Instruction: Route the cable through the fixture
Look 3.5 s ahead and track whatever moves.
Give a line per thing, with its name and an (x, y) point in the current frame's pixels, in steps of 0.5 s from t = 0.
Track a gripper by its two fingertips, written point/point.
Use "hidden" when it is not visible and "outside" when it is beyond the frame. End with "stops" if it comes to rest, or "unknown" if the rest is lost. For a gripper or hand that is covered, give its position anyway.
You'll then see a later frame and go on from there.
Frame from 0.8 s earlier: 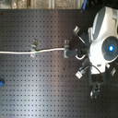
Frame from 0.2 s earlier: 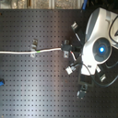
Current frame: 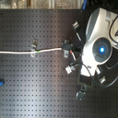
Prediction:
robot's right gripper: (84, 55)/(84, 54) (88, 56)/(88, 54) (90, 52)/(90, 51) (87, 50)/(87, 48) (86, 50)/(86, 49) (86, 50)/(86, 48) (85, 48)/(85, 47) (83, 45)/(83, 44)

